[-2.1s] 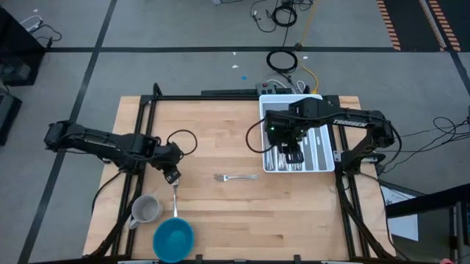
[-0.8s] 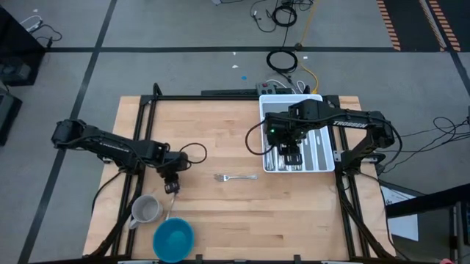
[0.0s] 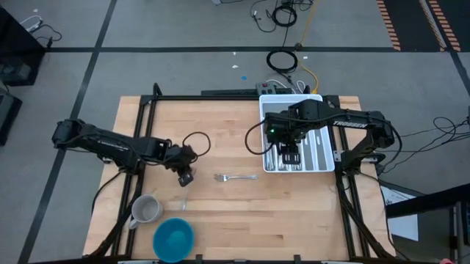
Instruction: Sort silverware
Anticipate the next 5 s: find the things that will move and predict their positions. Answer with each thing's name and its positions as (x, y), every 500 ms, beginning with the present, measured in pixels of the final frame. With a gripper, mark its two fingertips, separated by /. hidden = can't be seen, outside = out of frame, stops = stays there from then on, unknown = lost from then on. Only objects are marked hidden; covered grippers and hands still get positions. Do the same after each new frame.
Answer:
silver fork: (188, 189) (214, 169) (245, 144) (275, 139) (294, 141) (294, 145) (295, 148) stops
robot's left gripper: (191, 171)/(191, 171) (207, 151)/(207, 151) (233, 126)/(233, 126) (268, 123)/(268, 123) (290, 124)/(290, 124) (292, 120)/(292, 120) (292, 133)/(292, 133) (290, 134)/(290, 134) (290, 135)/(290, 139) (292, 125)/(294, 130) (287, 141)/(288, 146)
robot's right gripper: (284, 150)/(284, 140) (287, 148)/(288, 138) (316, 132)/(320, 124) (322, 126)/(326, 118) (322, 122)/(327, 114) (322, 122)/(327, 114) (321, 121)/(325, 113) (312, 129)/(316, 121) (310, 131)/(314, 123) (310, 131)/(314, 122) (310, 135)/(313, 126)

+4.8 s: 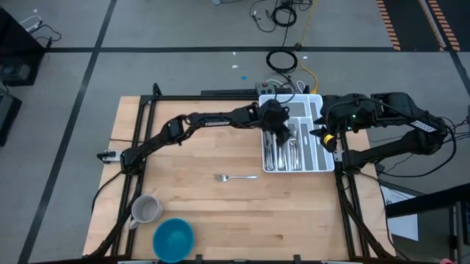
silver fork: (236, 177) (236, 177) (236, 177) (236, 177) (236, 177) (236, 177) (236, 177) (237, 177) (237, 177) (251, 166) (272, 137)
robot's left gripper: (291, 129)/(294, 134) (246, 133)/(247, 140) (190, 127)/(196, 131) (200, 169)/(206, 170) (206, 175)/(211, 176) (214, 176)/(219, 176) (216, 175)/(221, 176) (218, 178)/(223, 178) (222, 176)/(222, 176) (235, 170)/(235, 170) (250, 125)/(250, 125)
robot's right gripper: (310, 132)/(313, 123) (308, 133)/(312, 124) (292, 141)/(296, 132) (290, 144)/(294, 135) (289, 147)/(292, 137) (289, 147)/(292, 138) (289, 147)/(292, 138) (289, 147)/(292, 138) (289, 147)/(293, 137) (294, 147)/(297, 137) (307, 136)/(311, 127)

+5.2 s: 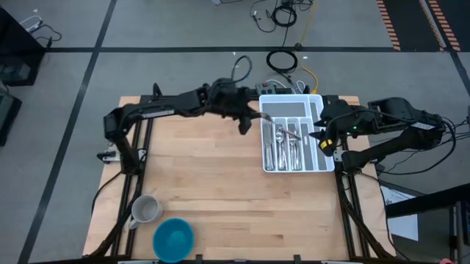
silver fork: (279, 126) (295, 127) (291, 139) (294, 148) stops
robot's left gripper: (259, 116)/(259, 116) (282, 112)/(282, 113) (279, 125)/(279, 125) (287, 130)/(287, 130) (288, 135)/(288, 135) (284, 137)/(284, 137) (285, 137)/(285, 137) (287, 135)/(287, 135) (280, 130)/(280, 133) (269, 115)/(270, 121) (270, 104)/(269, 110)
robot's right gripper: (309, 134)/(314, 125) (309, 133)/(314, 125) (309, 130)/(315, 122) (309, 129)/(315, 121) (315, 126)/(322, 118) (290, 144)/(295, 135) (288, 138)/(293, 129) (288, 134)/(289, 132) (290, 133)/(290, 133) (287, 127)/(287, 127) (293, 134)/(293, 134)

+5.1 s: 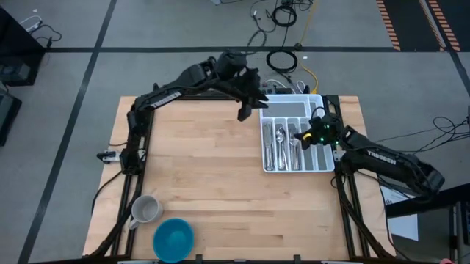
robot's left gripper: (268, 101)/(267, 107) (255, 94)/(255, 101) (242, 90)/(241, 97) (174, 59)/(176, 68) (154, 84)/(155, 91) (157, 95)/(157, 102) (164, 122)/(162, 128) (169, 135)/(167, 139) (168, 148)/(165, 154) (162, 174)/(156, 179) (177, 170)/(173, 176)
robot's right gripper: (294, 135)/(294, 135) (296, 136)/(297, 136) (290, 125)/(294, 122) (327, 106)/(326, 98) (349, 124)/(352, 117) (345, 149)/(337, 137) (352, 152)/(340, 144) (346, 169)/(335, 161) (308, 173)/(302, 163) (289, 165)/(286, 155) (292, 172)/(288, 162)

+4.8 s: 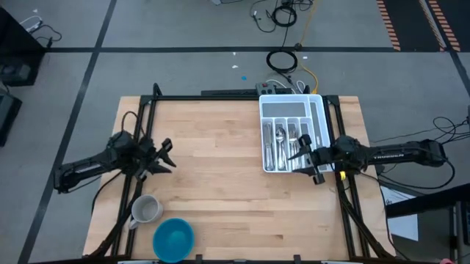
robot's left gripper: (176, 167)/(172, 173) (184, 158)/(181, 164) (190, 147)/(191, 151) (191, 152)/(190, 158) (190, 143)/(190, 148) stops

